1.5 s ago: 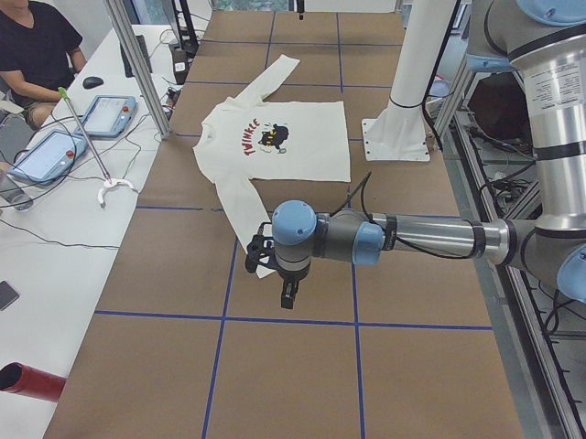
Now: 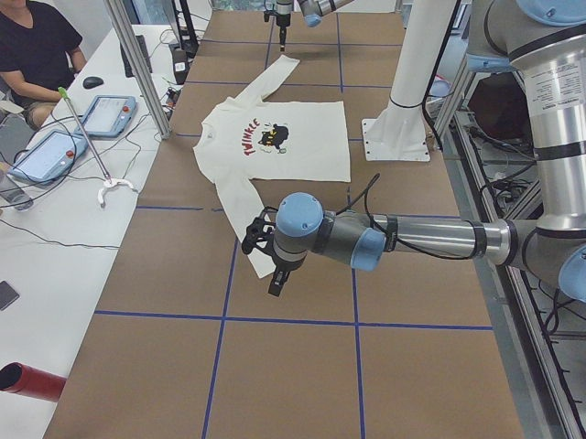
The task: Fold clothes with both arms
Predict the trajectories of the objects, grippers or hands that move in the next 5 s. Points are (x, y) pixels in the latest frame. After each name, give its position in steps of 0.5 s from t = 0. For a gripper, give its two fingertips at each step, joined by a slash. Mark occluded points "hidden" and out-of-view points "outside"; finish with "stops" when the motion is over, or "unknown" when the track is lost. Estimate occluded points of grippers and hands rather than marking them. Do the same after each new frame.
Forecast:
robot's left gripper: (276, 289)/(289, 260) (277, 289)/(290, 260) (277, 290)/(290, 261) (278, 291)/(290, 262) (278, 293)/(290, 264) (278, 294)/(290, 265) (278, 294)/(290, 265) (279, 295)/(291, 265) (270, 283)/(283, 255) (262, 276)/(269, 248) (260, 273)/(263, 248)
robot's right gripper: (282, 53)/(283, 47) (282, 57)/(283, 52) (282, 56)/(282, 56) (280, 54)/(280, 54) (268, 64)/(268, 64) (259, 106)/(259, 106) (260, 146)/(260, 146) (266, 160)/(266, 160) (265, 164)/(267, 161) (265, 134)/(273, 127) (265, 84)/(271, 79)

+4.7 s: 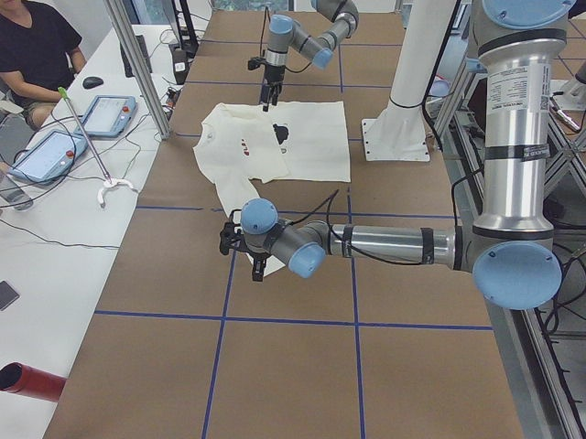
cream long-sleeved shirt: (266, 158) (266, 158) (266, 158) (266, 158) (266, 158) (267, 157) (268, 154) (269, 150) (271, 147) (272, 144) (274, 140)
robot's left gripper: (260, 275)/(265, 247) (261, 272)/(263, 248) (251, 278)/(253, 259) (257, 277)/(259, 262) (259, 276)/(261, 265) (260, 266)/(260, 266) (270, 234)/(270, 234) (269, 158)/(269, 158) (268, 98)/(268, 98) (283, 84)/(283, 84) (281, 86)/(281, 80)
robot's right gripper: (265, 117)/(274, 110) (266, 74)/(271, 68) (271, 60)/(274, 53) (272, 59)/(275, 52) (272, 59)/(275, 52) (272, 59)/(275, 53) (272, 58)/(275, 52) (272, 53)/(275, 47) (278, 45)/(281, 39) (281, 43)/(284, 37) (282, 42)/(285, 37)

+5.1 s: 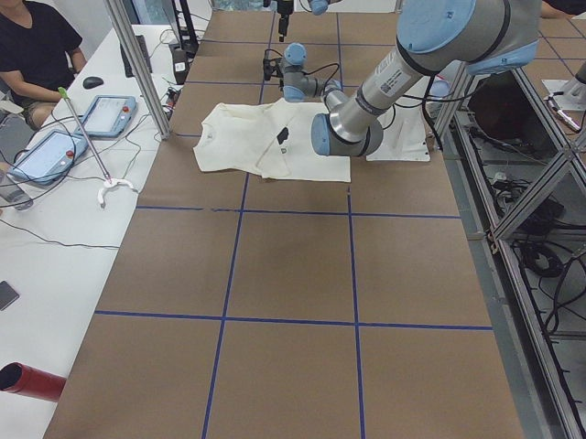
robot's left gripper: (281, 85)/(280, 80) (282, 96)/(281, 83) (289, 109)/(289, 96) (288, 120)/(289, 106) (288, 123)/(289, 109) (288, 126)/(289, 112) (289, 129)/(290, 114) (289, 130)/(290, 115) (289, 130)/(290, 114) (290, 133)/(290, 117) (296, 145)/(294, 129)
robot's right gripper: (282, 42)/(285, 37) (288, 57)/(293, 51) (309, 81)/(315, 76) (328, 95)/(337, 90) (333, 96)/(342, 91) (337, 100)/(346, 94) (339, 104)/(348, 98) (339, 106)/(348, 100) (342, 105)/(344, 104) (342, 102)/(342, 102) (341, 99)/(341, 99)

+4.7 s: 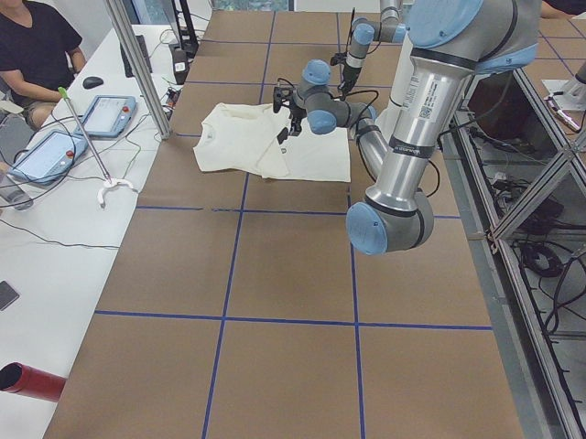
robot's left gripper: (291, 136)/(291, 121) (299, 150)/(297, 135) (309, 165)/(307, 151) (327, 169)/(323, 156) (343, 175)/(338, 164) (344, 180)/(340, 170) (346, 182)/(341, 171) (347, 183)/(343, 174) (348, 184)/(344, 176) (349, 178)/(349, 178) (356, 162)/(356, 162)

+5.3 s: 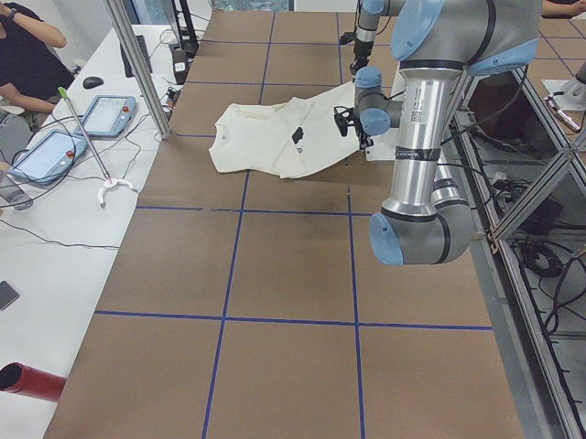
cream long-sleeved shirt: (289, 134) (276, 136) (263, 136) (258, 137) (256, 138) (255, 140) (255, 140) (255, 140) (255, 140) (263, 136) (278, 127)
robot's left gripper: (362, 148)/(362, 148) (330, 132)/(330, 132) (271, 144)/(271, 144) (238, 160)/(238, 160) (227, 165)/(227, 164) (227, 166)/(226, 160) (233, 158)/(232, 149) stops
robot's right gripper: (355, 83)/(355, 83) (331, 72)/(331, 72) (284, 76)/(284, 76) (249, 87)/(249, 87) (240, 95)/(240, 95) (237, 94)/(241, 92) (264, 90)/(272, 85) (278, 98)/(287, 93) (285, 102)/(293, 97) (290, 101)/(290, 101) (299, 93)/(299, 93)

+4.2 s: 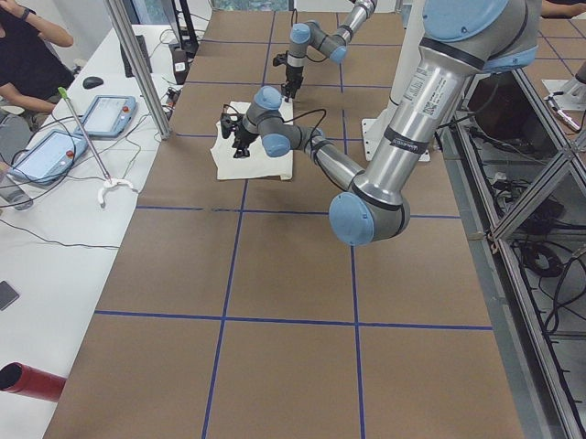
cream long-sleeved shirt: (255, 140) (271, 131) (286, 123) (311, 115) (330, 111) (331, 111) (332, 111) (332, 112) (332, 112) (328, 113) (308, 119)
robot's left gripper: (235, 158)/(234, 148) (236, 159)/(235, 150) (238, 155)/(237, 145) (244, 147)/(243, 137) (259, 132)/(259, 120) (293, 130)/(290, 117) (332, 140)/(326, 128) (333, 146)/(327, 135) (329, 150)/(324, 139) (321, 150)/(319, 146) (294, 148)/(294, 147)
robot's right gripper: (287, 102)/(292, 99) (291, 99)/(291, 99) (317, 83)/(317, 83) (359, 77)/(360, 76) (384, 78)/(384, 75) (361, 75)/(367, 68) (309, 70)/(319, 66) (300, 69)/(310, 64) stops

